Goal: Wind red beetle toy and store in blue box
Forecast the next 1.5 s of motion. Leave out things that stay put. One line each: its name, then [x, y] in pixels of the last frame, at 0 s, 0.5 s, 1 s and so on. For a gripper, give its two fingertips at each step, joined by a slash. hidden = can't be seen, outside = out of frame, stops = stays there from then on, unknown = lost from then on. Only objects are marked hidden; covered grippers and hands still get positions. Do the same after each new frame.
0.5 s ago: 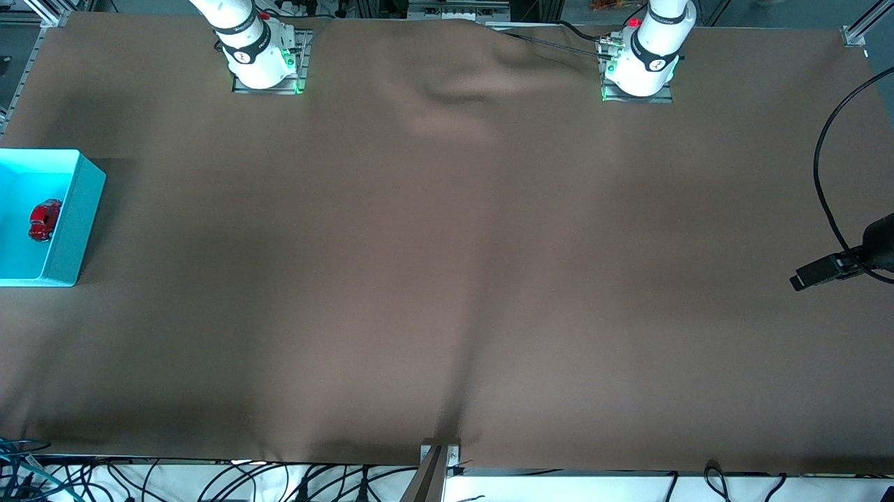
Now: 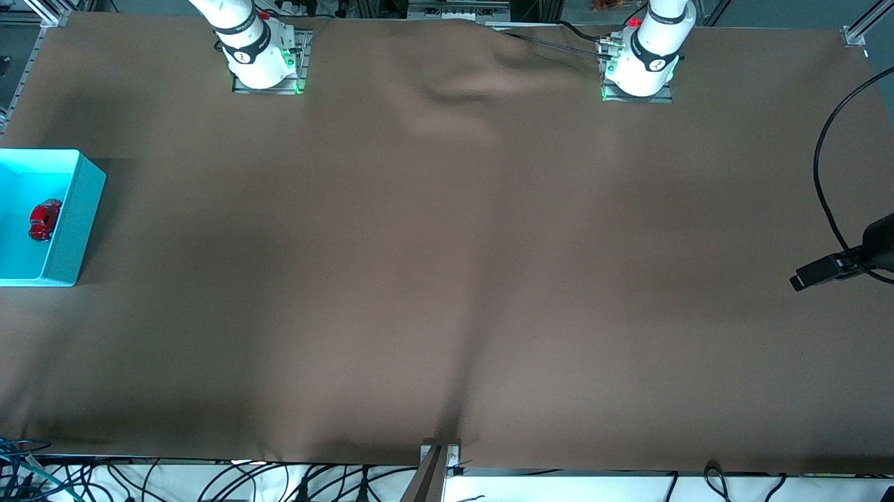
left gripper: outside [33, 127]/[1, 133] [80, 136]/[16, 141] [116, 144]/[53, 146]

